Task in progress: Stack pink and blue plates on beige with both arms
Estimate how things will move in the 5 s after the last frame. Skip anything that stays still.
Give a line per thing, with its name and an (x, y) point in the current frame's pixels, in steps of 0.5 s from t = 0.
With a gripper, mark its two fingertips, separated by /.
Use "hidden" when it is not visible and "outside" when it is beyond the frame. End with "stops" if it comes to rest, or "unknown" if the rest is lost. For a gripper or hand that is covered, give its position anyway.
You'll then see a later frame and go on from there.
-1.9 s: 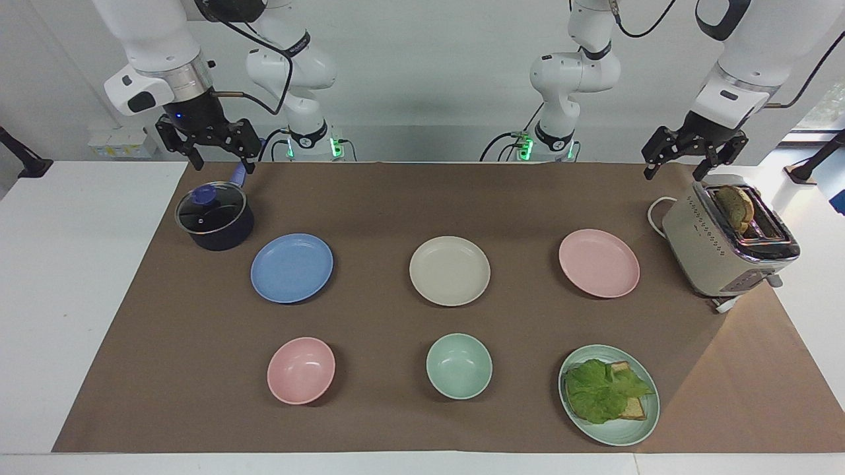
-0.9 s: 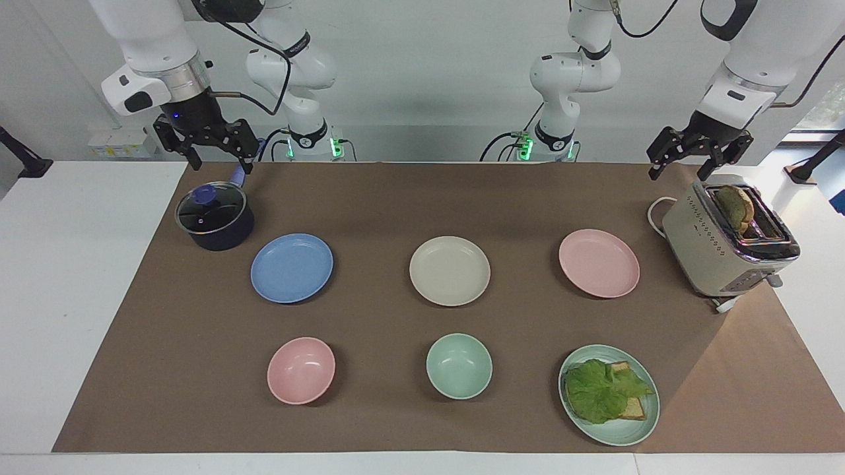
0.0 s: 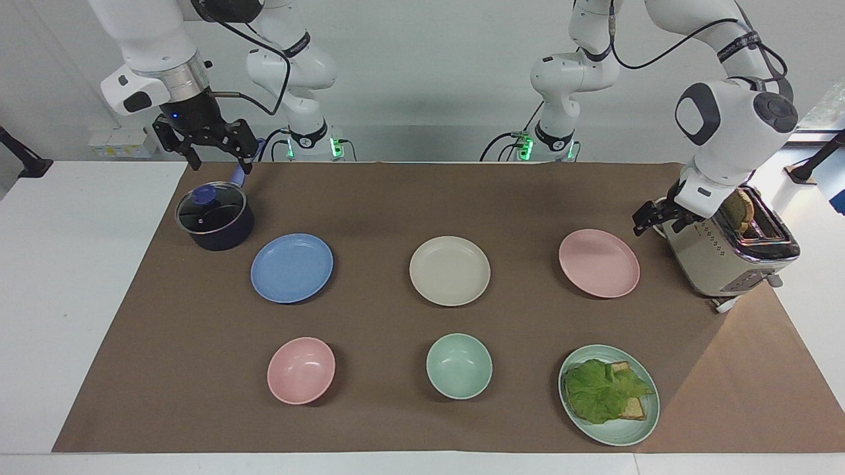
pink plate: (598, 263) (598, 263) (598, 263) (598, 263) (590, 252) (533, 245) (475, 250) (452, 269) stops
robot's left gripper: (640, 231)/(677, 228) (626, 256)/(659, 252) (615, 252)/(645, 246) (621, 249)/(626, 247) (625, 235)/(626, 235) (559, 221)/(560, 221) (477, 239)/(479, 239) (478, 247)/(480, 247) (482, 248)/(488, 244) (525, 249)/(554, 236) (603, 228)/(641, 224)
robot's right gripper: (199, 166)/(247, 170) (199, 166)/(247, 170) (198, 166)/(246, 170) (198, 166)/(246, 170) (198, 166)/(246, 170) (199, 166)/(247, 170) (199, 166)/(247, 170) (199, 167)/(247, 171) (195, 176)/(243, 179) (202, 213)/(248, 214) (224, 256)/(262, 255)

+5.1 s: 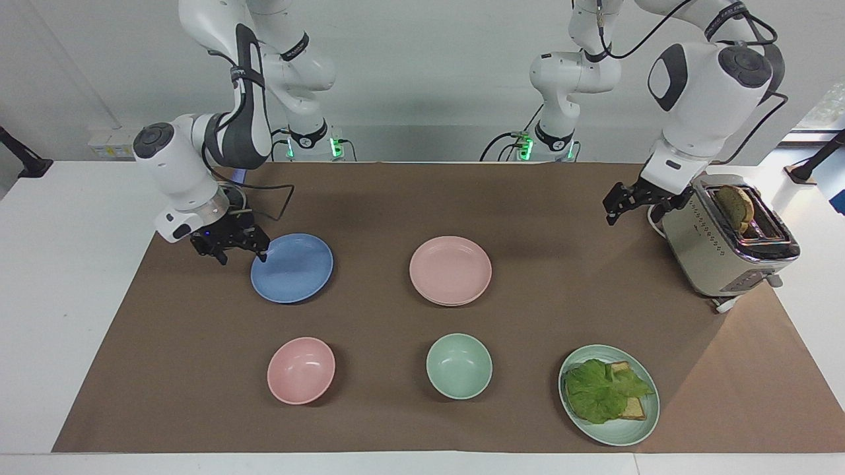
blue plate: (292, 268) (292, 268) (293, 270) (298, 276) (305, 275) (347, 258) (430, 247) (444, 260) (450, 265) stops
robot's left gripper: (612, 221)/(653, 219) (634, 197)/(679, 196) stops
robot's right gripper: (226, 262)/(263, 259) (238, 277)/(269, 274) (253, 277)/(264, 275) (259, 276)/(261, 276) (265, 276)/(266, 276) (306, 257)/(308, 256) (386, 244)/(387, 244) (403, 262)/(404, 261) (413, 264)/(415, 263) (403, 265)/(425, 262) (341, 254)/(378, 253)

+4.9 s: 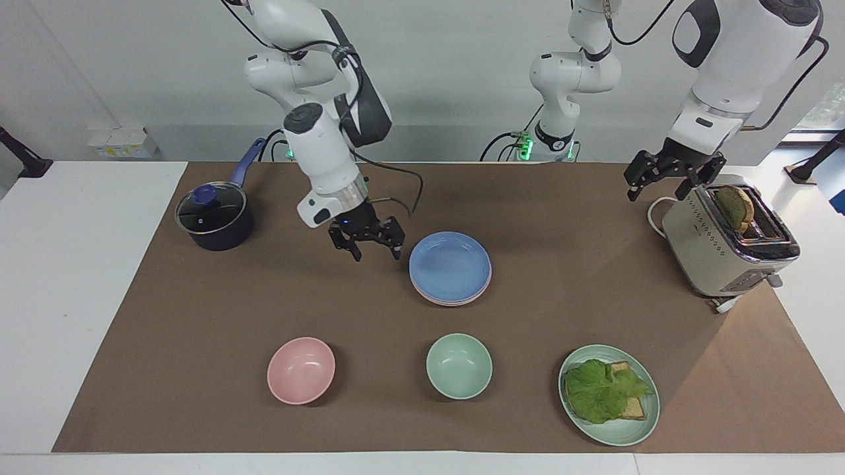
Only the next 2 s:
robot's right gripper: (360, 259)/(396, 258) (259, 215)/(300, 217) (208, 164)/(255, 170) (204, 174)/(251, 179) (202, 174)/(250, 178)

